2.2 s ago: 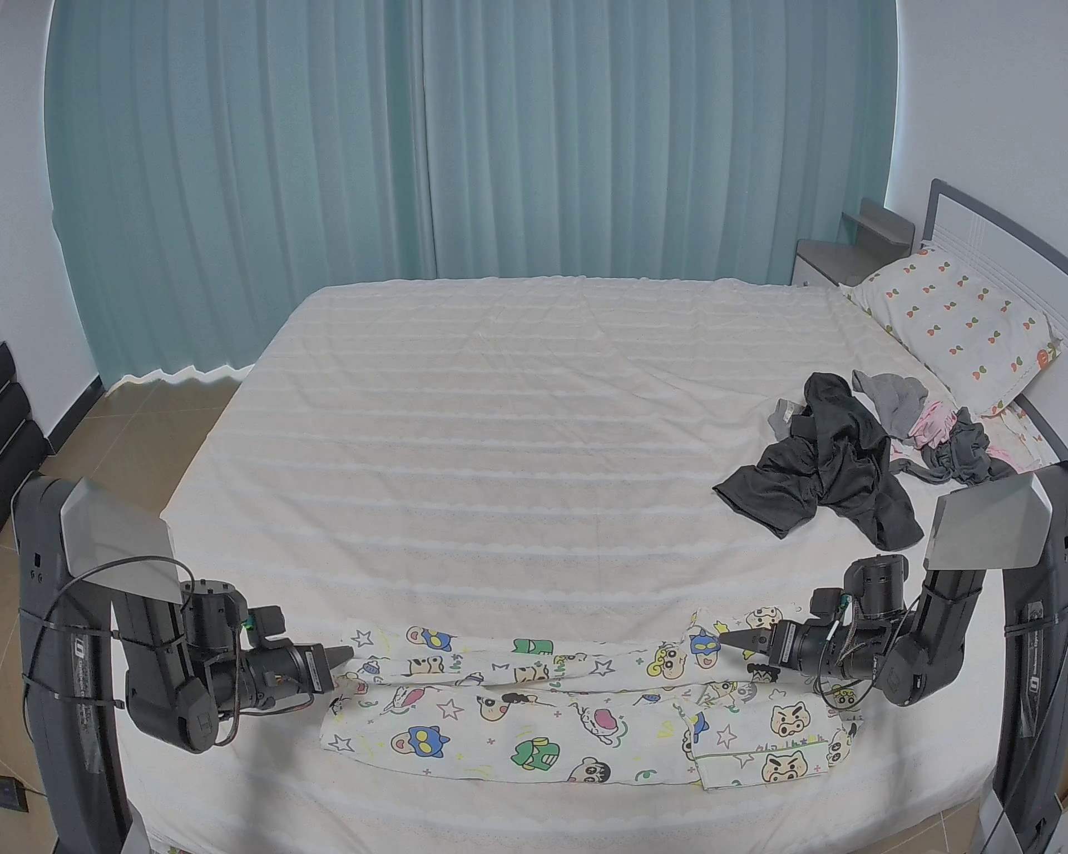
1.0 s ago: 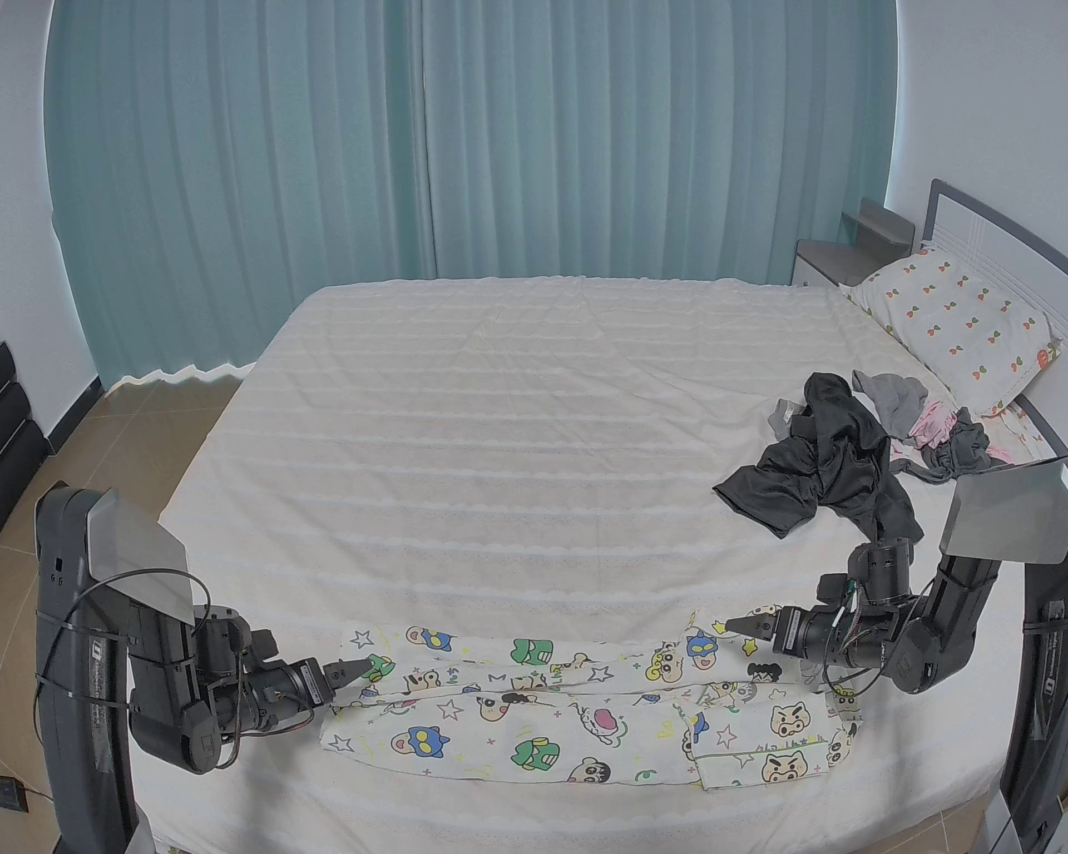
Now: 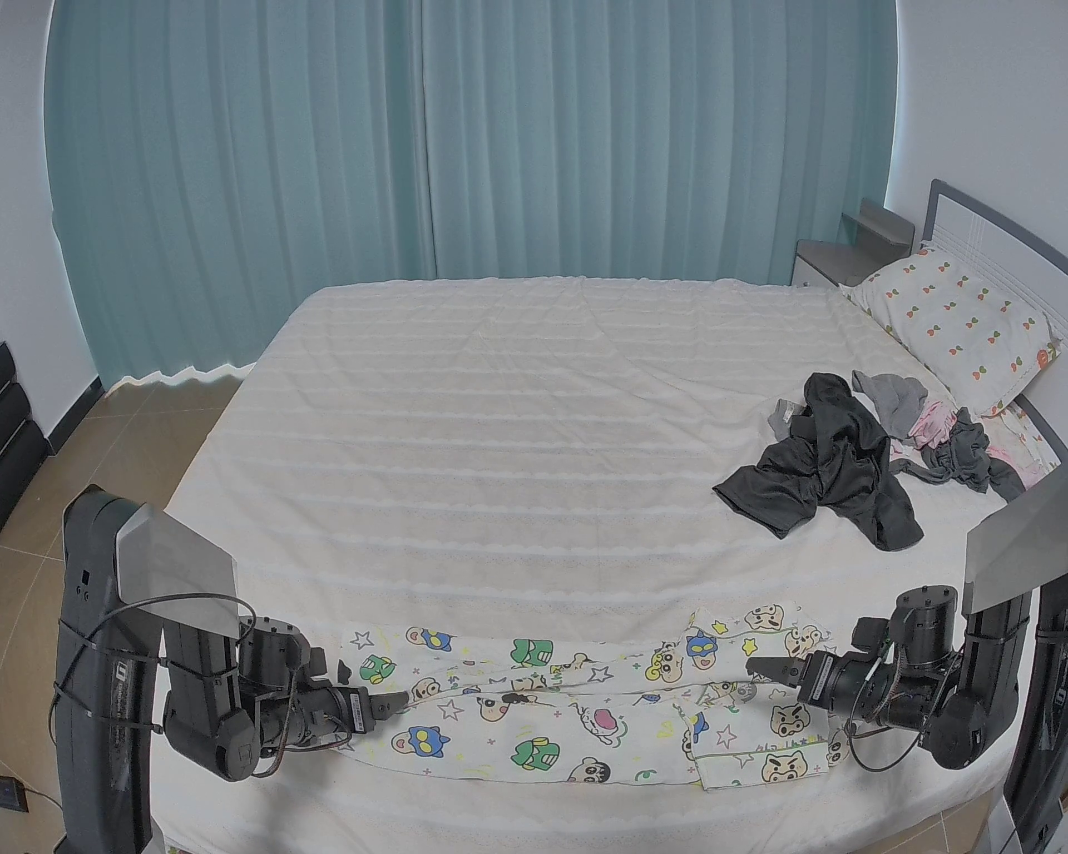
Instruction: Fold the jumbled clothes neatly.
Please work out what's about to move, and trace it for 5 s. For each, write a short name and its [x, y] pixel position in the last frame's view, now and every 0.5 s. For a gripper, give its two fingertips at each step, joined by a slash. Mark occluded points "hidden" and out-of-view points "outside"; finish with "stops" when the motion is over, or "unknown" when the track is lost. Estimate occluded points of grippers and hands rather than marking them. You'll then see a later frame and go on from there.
white cartoon-print shirt: [597, 702] [597, 702] [547, 698] [484, 693] [421, 688] [362, 675] [388, 675] [429, 679] [436, 684] [435, 679] [435, 668]
robot's left gripper: [344, 695]/[401, 698] [366, 692]/[370, 692] [330, 668]/[333, 667] [274, 638]/[277, 636] [170, 613]/[172, 610] [130, 566]/[132, 563] [248, 576]/[252, 574] [415, 622]/[420, 621] [441, 642]/[509, 631] [378, 674]/[441, 635] [357, 689]/[402, 639]
robot's right gripper: [751, 662]/[798, 679] [752, 665]/[800, 682] [760, 661]/[804, 681] [768, 652]/[808, 677] [769, 650]/[809, 676] [769, 651]/[808, 677] [769, 651]/[808, 677] [768, 653]/[808, 679] [765, 657]/[806, 682] [755, 665]/[796, 689] [727, 679]/[770, 703]

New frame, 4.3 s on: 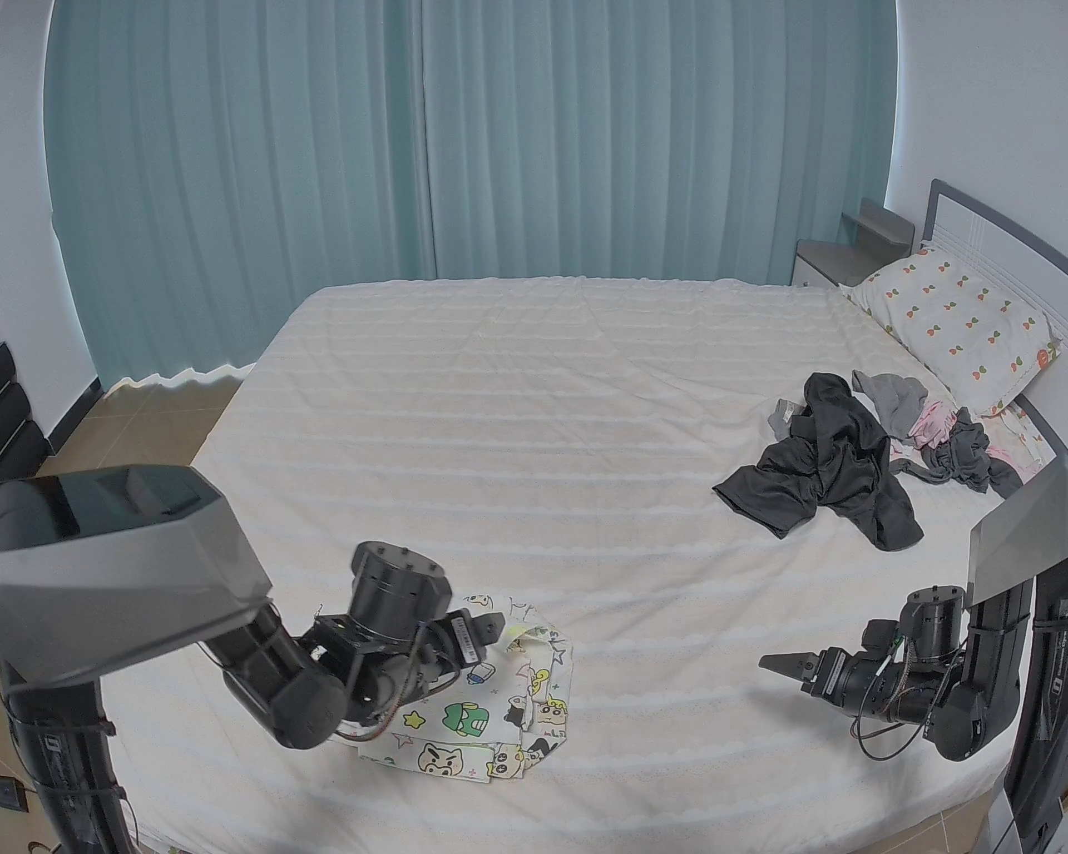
white cartoon-print shirt: [436, 684] [435, 673] [434, 662] [456, 657] [513, 658] [562, 663] [576, 666] stops
robot's left gripper: [411, 648]/[487, 622] [355, 680]/[401, 629] [358, 698]/[402, 649] [360, 703]/[405, 654] [359, 700]/[402, 651] [357, 701]/[401, 652] [357, 702]/[402, 654] [357, 694]/[401, 646] [357, 699]/[402, 652] stops
robot's right gripper: [762, 661]/[803, 685] [735, 675]/[777, 699] [718, 685]/[762, 707] [713, 676]/[756, 698] [682, 671]/[727, 689] [637, 674]/[685, 686] [646, 679]/[696, 689] [635, 693]/[689, 690] [664, 700]/[669, 700] [679, 711]/[682, 711] [651, 697]/[706, 697]

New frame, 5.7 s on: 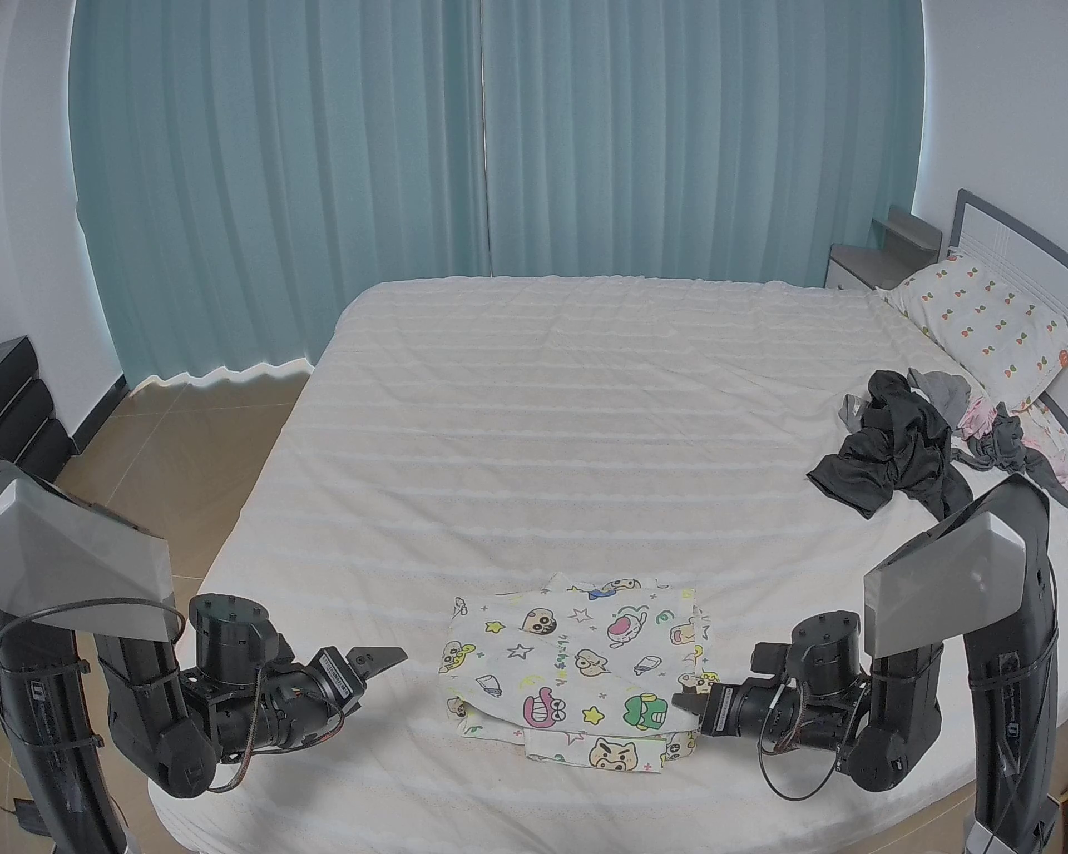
robot's left gripper: [357, 703]/[402, 657] [357, 703]/[402, 657] [356, 703]/[402, 657] [357, 700]/[402, 654] [359, 702]/[404, 658] [359, 704]/[404, 660] [358, 703]/[404, 660] [358, 703]/[404, 660] [358, 703]/[404, 661] [378, 663]/[429, 630] [420, 653]/[483, 633]
robot's right gripper: [679, 696]/[681, 696] [697, 712]/[700, 712] [683, 709]/[733, 705] [668, 595]/[720, 610] [656, 581]/[704, 605] [657, 588]/[680, 599] [682, 577]/[684, 578] [695, 569]/[697, 570] [698, 579]/[707, 584] [683, 607]/[732, 628] [671, 645]/[725, 653]

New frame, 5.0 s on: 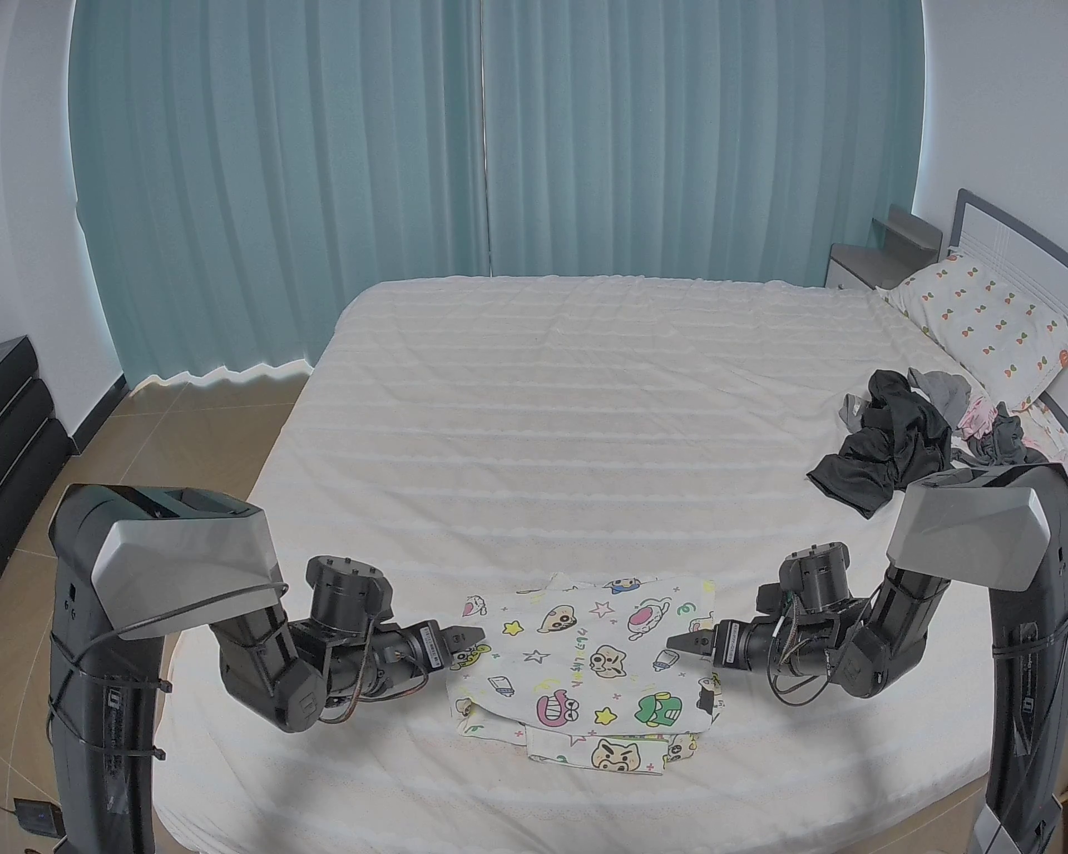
robot's left gripper: [420, 653]/[483, 633] [448, 659]/[515, 644] [497, 660]/[516, 655] [505, 639]/[510, 637] [501, 643]/[506, 642] stops
robot's right gripper: [671, 645]/[725, 653] [658, 668]/[716, 671] [674, 665]/[682, 666] [670, 649]/[674, 649] [674, 646]/[678, 647] [677, 642]/[680, 642] [679, 638]/[683, 639] [680, 638]/[684, 638] [680, 637]/[684, 638] [680, 640]/[684, 640] [676, 650]/[681, 651]

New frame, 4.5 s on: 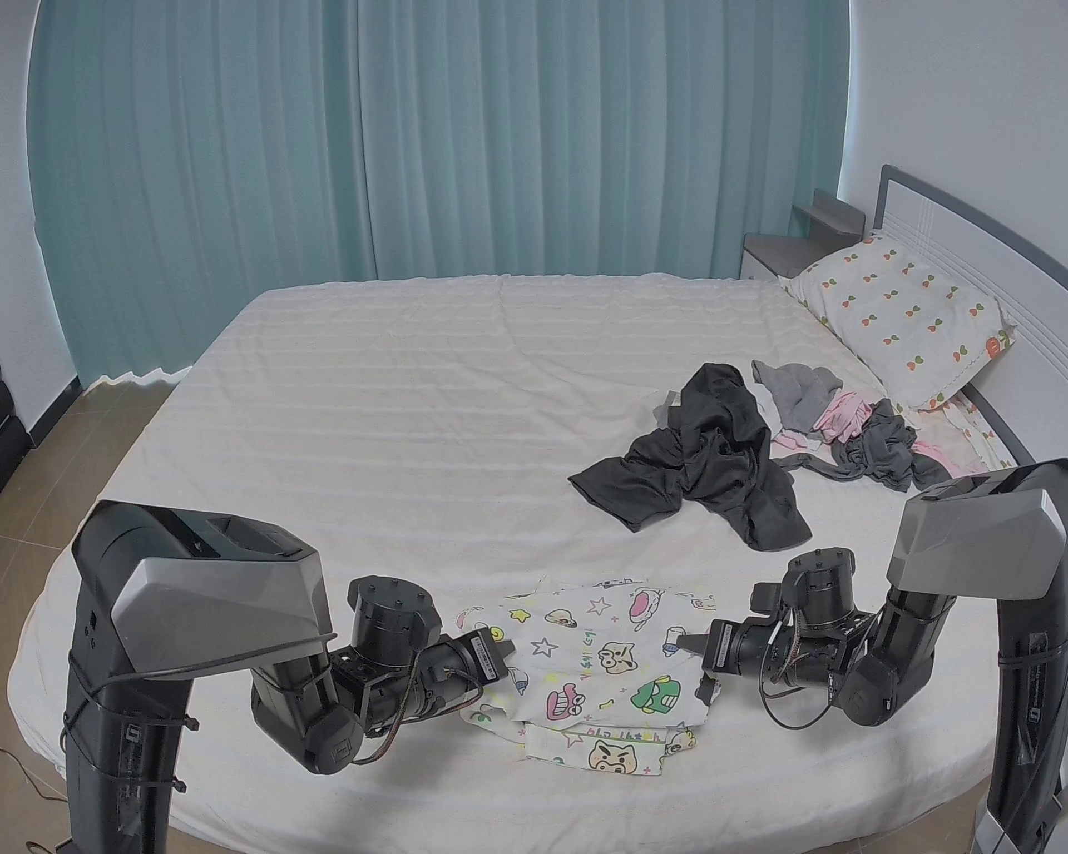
robot's left gripper: [503, 648]/[508, 646] [497, 650]/[502, 649] [436, 694]/[506, 692] [402, 717]/[476, 730] [420, 696]/[487, 693] [433, 638]/[497, 616] [441, 641]/[504, 612] [479, 621]/[484, 618] [475, 605]/[479, 603] [410, 621]/[473, 593] [337, 574]/[400, 541]
robot's right gripper: [680, 640]/[684, 640] [676, 650]/[681, 651] [654, 659]/[710, 659] [669, 699]/[728, 681] [681, 676]/[739, 657] [687, 664]/[744, 646] [685, 667]/[742, 649] [685, 664]/[743, 647] [684, 666]/[741, 648] [688, 650]/[746, 634] [722, 547]/[787, 540]

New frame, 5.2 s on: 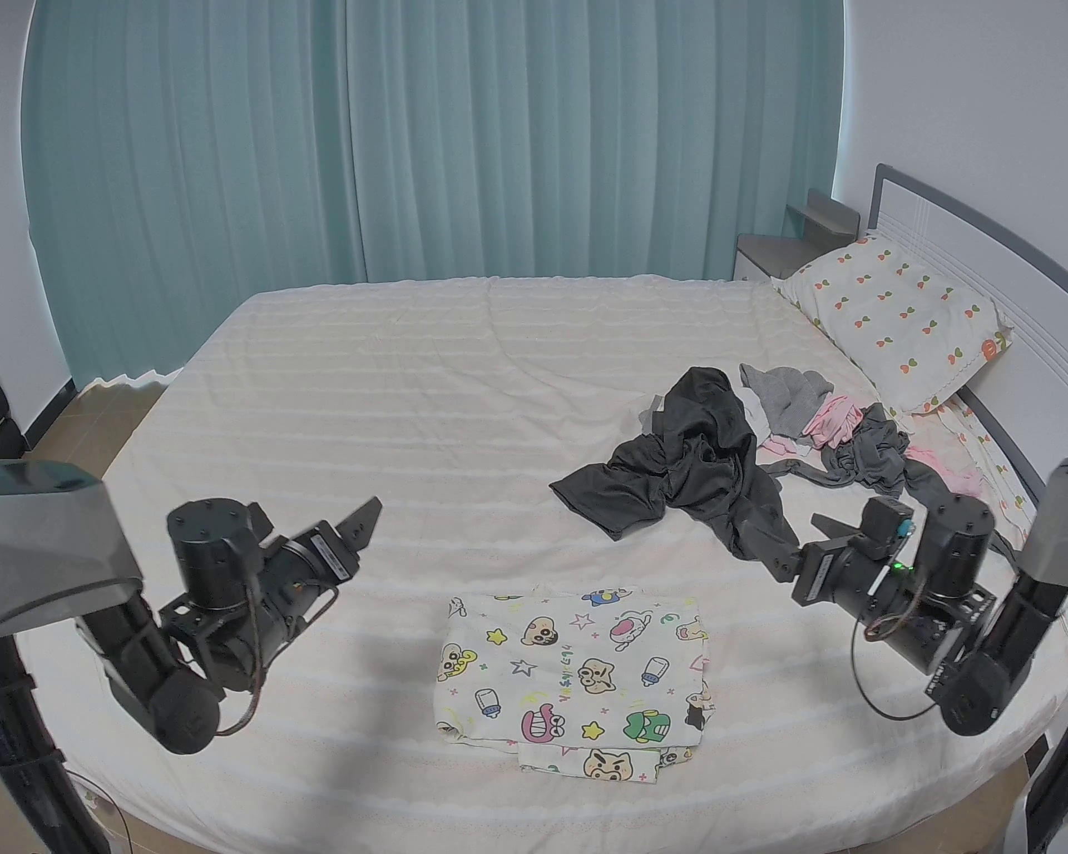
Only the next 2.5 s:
robot's left gripper: [293, 531]/[360, 495] [139, 486]/[216, 448] [4, 521]/[70, 485] outside [10, 697]/[73, 705] [75, 717]/[153, 768]
robot's right gripper: [758, 524]/[825, 516] [899, 561]/[965, 538] [989, 682]/[1052, 643] [1038, 689]/outside [1035, 688]/outside [1024, 698]/outside

